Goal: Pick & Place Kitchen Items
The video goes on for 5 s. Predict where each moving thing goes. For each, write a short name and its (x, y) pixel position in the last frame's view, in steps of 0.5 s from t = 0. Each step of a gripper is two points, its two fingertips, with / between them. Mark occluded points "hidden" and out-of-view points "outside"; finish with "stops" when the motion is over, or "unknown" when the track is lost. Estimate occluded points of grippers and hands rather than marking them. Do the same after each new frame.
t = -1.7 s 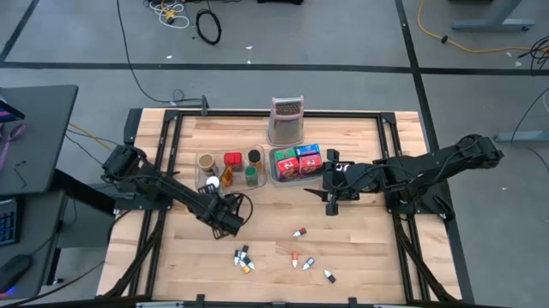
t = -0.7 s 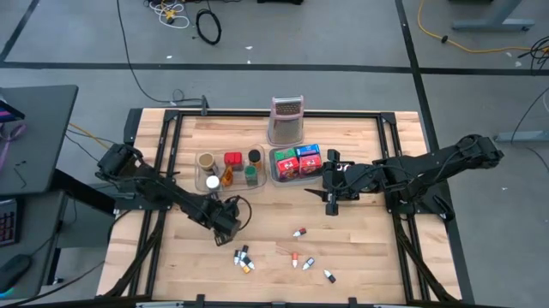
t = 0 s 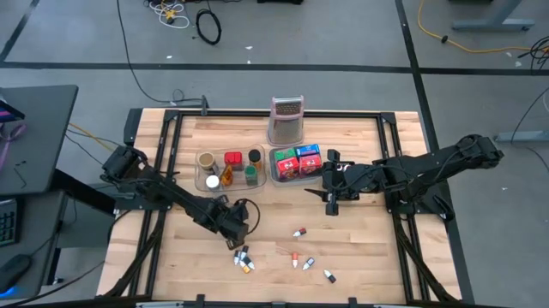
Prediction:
small dark blue bottle with white cap: hidden (280, 211) (287, 204) (293, 201) (297, 200) (298, 197) (304, 197) (323, 188) (341, 185) stops
robot's left gripper: (236, 222)/(238, 227) (278, 211)/(279, 216) (289, 200)/(290, 206) (296, 198)/(296, 204) (300, 195)/(301, 201) (299, 193)/(300, 199) (298, 189)/(300, 198) (293, 178)/(296, 191) stops
robot's right gripper: (305, 189)/(306, 175) (320, 200)/(321, 187) (324, 197)/(326, 185) (305, 204)/(305, 191) (297, 206)/(296, 192) (294, 199)/(293, 193) (294, 197)/(294, 191) (315, 189)/(316, 184) (343, 182)/(344, 178) (347, 187)/(349, 183) (344, 187)/(347, 178)

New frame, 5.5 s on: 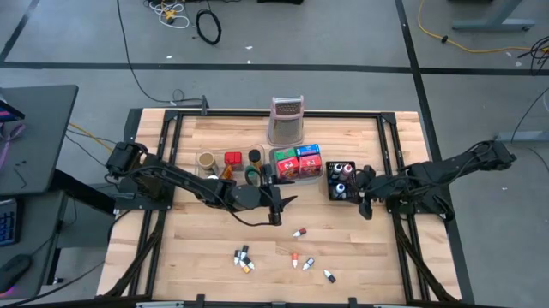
small dark red bottle with white cap: (299, 233) (299, 233) (299, 233) (299, 233) (299, 233) (299, 233) (299, 233) (299, 233) (300, 232) (300, 228) (326, 201)
robot's left gripper: (294, 182)/(297, 195) (294, 182)/(297, 195) (294, 182)/(297, 195) (294, 182)/(297, 195) (294, 182)/(297, 195) (296, 183)/(299, 197) (272, 180)/(278, 194) (251, 204)/(251, 218) stops
robot's right gripper: (344, 199)/(346, 191) (335, 202)/(332, 192) (338, 195)/(335, 183) (327, 201)/(325, 190) (322, 208)/(319, 196) (318, 219)/(314, 208) (310, 234)/(305, 222) (299, 240)/(295, 227) (300, 237)/(297, 227) (300, 232)/(299, 228) (323, 204)/(324, 200)

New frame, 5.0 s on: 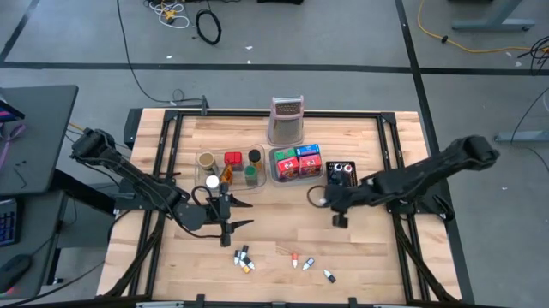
small dark red bottle with white cap: (326, 201) (350, 181) (343, 182) (337, 184) stops
robot's right gripper: (323, 204)/(324, 200) (349, 183)/(351, 178) (347, 183)/(351, 177) (343, 191)/(345, 183) (329, 234)/(325, 226) (317, 260)/(309, 250) (314, 271)/(306, 261) (310, 271)/(304, 263) stops

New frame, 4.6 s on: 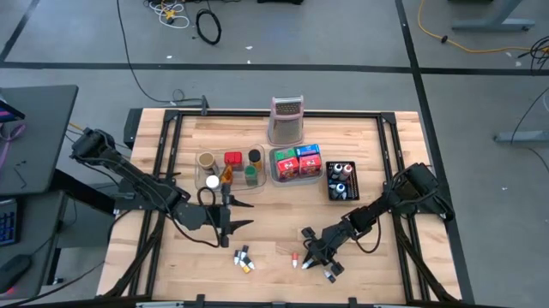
small gray bottle with white cap: (307, 264) (307, 264) (314, 256) (336, 221) (356, 193) (351, 184) (347, 180) stops
robot's right gripper: (309, 269)/(305, 264) (308, 267)/(305, 263) (312, 265)/(308, 261) (334, 225)/(332, 219) (355, 192)/(356, 187) (347, 185)/(349, 180) (346, 181)/(351, 172) (340, 166)/(346, 156) (324, 186)/(324, 172) (323, 195)/(322, 181) (323, 195)/(322, 181)

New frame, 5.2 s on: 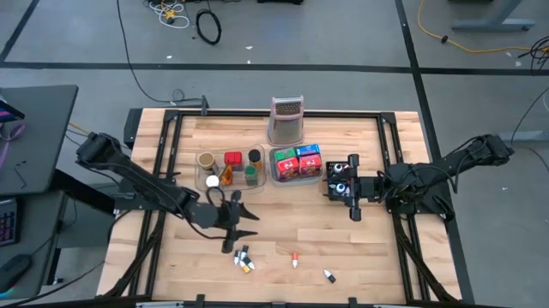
robot's left gripper: (259, 220)/(258, 233) (259, 242)/(257, 255) (242, 246)/(243, 257) (237, 246)/(240, 255) (236, 248)/(237, 259) (239, 250)/(237, 263) (243, 243)/(241, 255) (241, 243)/(240, 257) (242, 249)/(239, 264) (240, 249)/(238, 263) (240, 248)/(239, 258)

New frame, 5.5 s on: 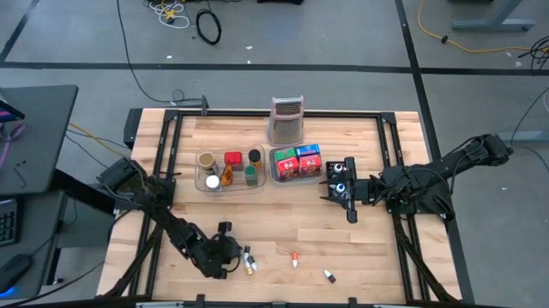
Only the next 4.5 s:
small gray bottle with white cap: (238, 254) (244, 229) (264, 210) (274, 201) (277, 199) (280, 196) stops
robot's left gripper: (240, 246)/(239, 251) (246, 227)/(247, 232) (273, 203)/(275, 210) (289, 193)/(290, 200) (292, 188)/(293, 195) (292, 191)/(293, 199) (292, 191)/(293, 199) (292, 192)/(293, 199) (292, 192)/(293, 199) (290, 185)/(292, 196)
robot's right gripper: (320, 197)/(319, 184) (319, 197)/(319, 183) (300, 193)/(301, 180) (291, 203)/(290, 190) (277, 203)/(276, 190) (274, 206)/(273, 196) (275, 208)/(274, 196) (277, 206)/(275, 197) (276, 201)/(275, 197) (276, 200)/(276, 196)

